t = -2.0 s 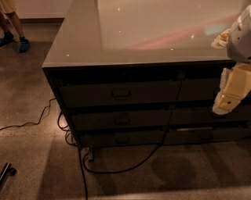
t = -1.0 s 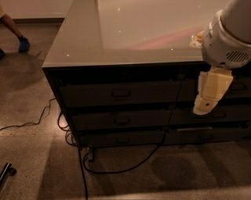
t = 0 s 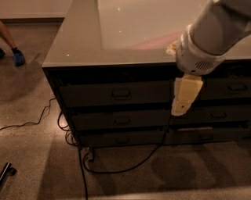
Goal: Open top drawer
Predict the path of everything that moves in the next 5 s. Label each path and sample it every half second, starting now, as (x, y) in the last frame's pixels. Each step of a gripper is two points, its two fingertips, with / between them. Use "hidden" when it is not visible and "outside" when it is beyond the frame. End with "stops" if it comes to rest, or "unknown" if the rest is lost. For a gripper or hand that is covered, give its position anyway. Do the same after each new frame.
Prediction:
robot gripper with yellow fingers: (177, 114)/(168, 52) (165, 117)/(155, 58) (159, 114)/(148, 55) (147, 106)/(141, 58) (143, 106)/(138, 64) (142, 107)/(137, 66) (141, 112)/(136, 72) (139, 115)/(134, 78) (138, 115)/(133, 79) (138, 113)/(133, 78) (137, 110)/(134, 77)

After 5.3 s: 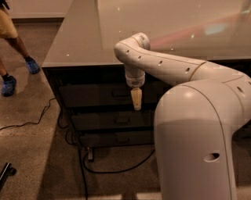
grey drawer with metal handle: (121, 89) (121, 89) (121, 89) (121, 91) (121, 97) (121, 101) (122, 102) (122, 101) stops
green chip bag: hidden hidden hidden (120, 76) (120, 80) (121, 85) (121, 87) (121, 86) (121, 84) stops
robot gripper with yellow fingers: (137, 109)/(134, 76) (139, 110)/(136, 77) (139, 112)/(137, 79) (139, 108)/(137, 86) (140, 103)/(138, 97) (141, 108)/(140, 102) (142, 110)/(140, 103) (142, 111)/(140, 100) (143, 116)/(141, 91) (144, 122)/(142, 88) (145, 125)/(143, 91)

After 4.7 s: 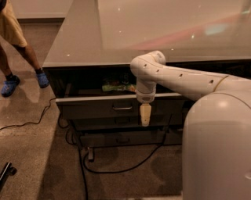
grey drawer with metal handle: (121, 99) (121, 101) (122, 106) (122, 109) (122, 111) (122, 114) stops
green chip bag: (121, 82) (121, 85) (121, 91) (121, 94) (122, 98) (122, 101) stops
robot gripper with yellow fingers: (145, 125)/(143, 90) (146, 125)/(144, 95) (149, 125)/(147, 107) (151, 129)/(149, 111) (152, 132)/(150, 116) (153, 136)/(151, 116) (154, 143)/(151, 106) (157, 142)/(153, 105) (159, 139)/(155, 109) (161, 134)/(157, 116) (162, 130)/(160, 122)

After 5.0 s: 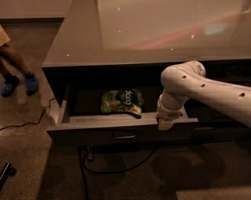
robot gripper with yellow fingers: (162, 130)/(160, 122) (163, 133)/(161, 125) (164, 134)/(161, 125) (164, 133)/(161, 125) (166, 139)/(160, 115) (168, 145)/(160, 105) (169, 142)/(160, 102) (171, 136)/(161, 96) (169, 128)/(161, 97) (167, 118)/(163, 107) (165, 114)/(163, 110)

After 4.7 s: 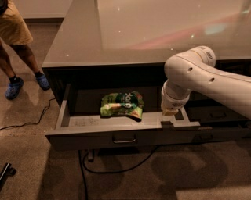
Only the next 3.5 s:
grey drawer with metal handle: (123, 118) (123, 118) (123, 118) (123, 118) (123, 120) (123, 122) stops
green chip bag: (122, 105) (122, 105) (122, 105) (122, 105) (122, 107) (123, 110) stops
robot gripper with yellow fingers: (166, 114)/(164, 111) (165, 114)/(163, 110) (164, 115)/(162, 111) (164, 118)/(162, 114) (165, 122)/(163, 118) (166, 127)/(164, 123) (167, 129)/(165, 125) (167, 129)/(165, 125)

